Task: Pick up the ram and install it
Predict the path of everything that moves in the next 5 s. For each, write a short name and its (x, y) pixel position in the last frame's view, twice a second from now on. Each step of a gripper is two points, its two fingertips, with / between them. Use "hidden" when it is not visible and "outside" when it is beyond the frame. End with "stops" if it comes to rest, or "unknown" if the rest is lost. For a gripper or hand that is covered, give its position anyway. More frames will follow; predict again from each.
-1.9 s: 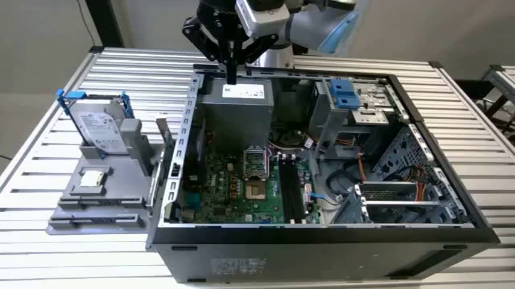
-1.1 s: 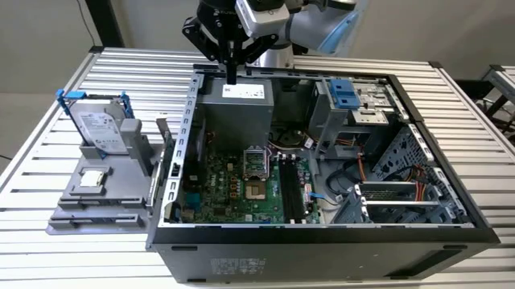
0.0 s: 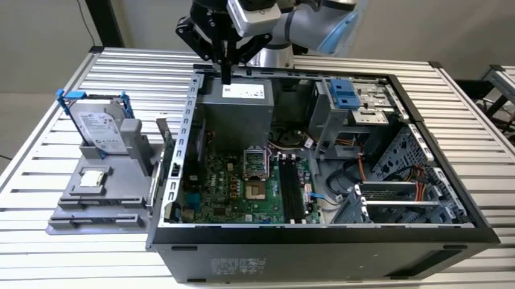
gripper: (227, 80)/(227, 80) (222, 80)/(222, 80) (218, 80)/(218, 80) (213, 80)/(213, 80) (206, 80)/(206, 80) (200, 79)/(200, 79) (194, 79)/(194, 79) (187, 79)/(187, 79) (181, 79)/(181, 79) (177, 78)/(177, 78) (172, 78)/(172, 78)

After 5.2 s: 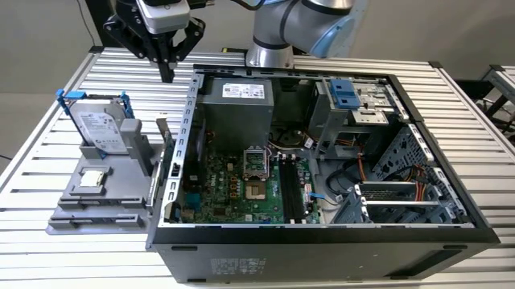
gripper: (169, 78)/(169, 78) (164, 78)/(164, 78) (161, 78)/(161, 78) (157, 78)/(157, 78) (151, 77)/(151, 77) (144, 77)/(144, 77) (139, 76)/(139, 76) (132, 76)/(132, 76) (124, 76)/(124, 76) (116, 75)/(116, 75) (108, 75)/(108, 75)

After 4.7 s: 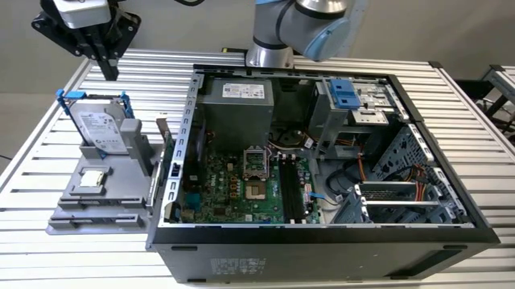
gripper: (113, 75)/(113, 75) (105, 75)/(105, 75) (98, 74)/(98, 74) (89, 74)/(89, 74) (81, 74)/(81, 74) (74, 73)/(74, 73) (74, 73)/(74, 73) (73, 73)/(73, 73) (72, 76)/(72, 76) (70, 78)/(70, 78) (68, 82)/(68, 82)

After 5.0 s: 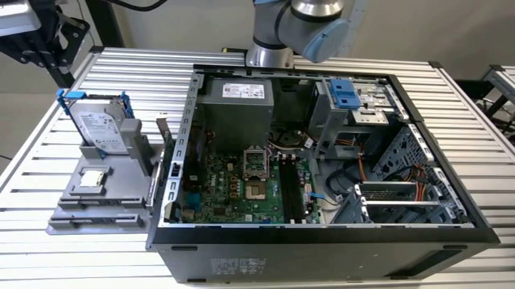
gripper: (68, 82)/(68, 82) (65, 86)/(65, 86) (63, 89)/(63, 89) (62, 91)/(62, 91) (60, 94)/(60, 94) (58, 96)/(58, 96) (56, 100)/(56, 100) (54, 104)/(54, 104) (50, 106)/(50, 106) (47, 107)/(47, 107) (43, 114)/(43, 114)

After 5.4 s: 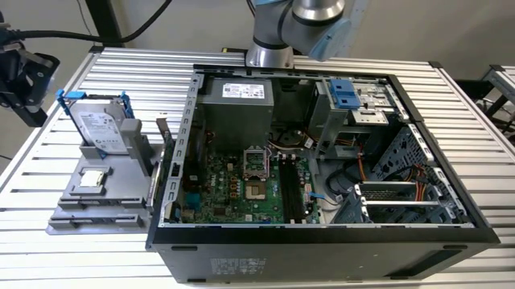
gripper: (40, 119)/(40, 119) (37, 124)/(37, 124) (34, 130)/(34, 130) (32, 134)/(32, 134) stops

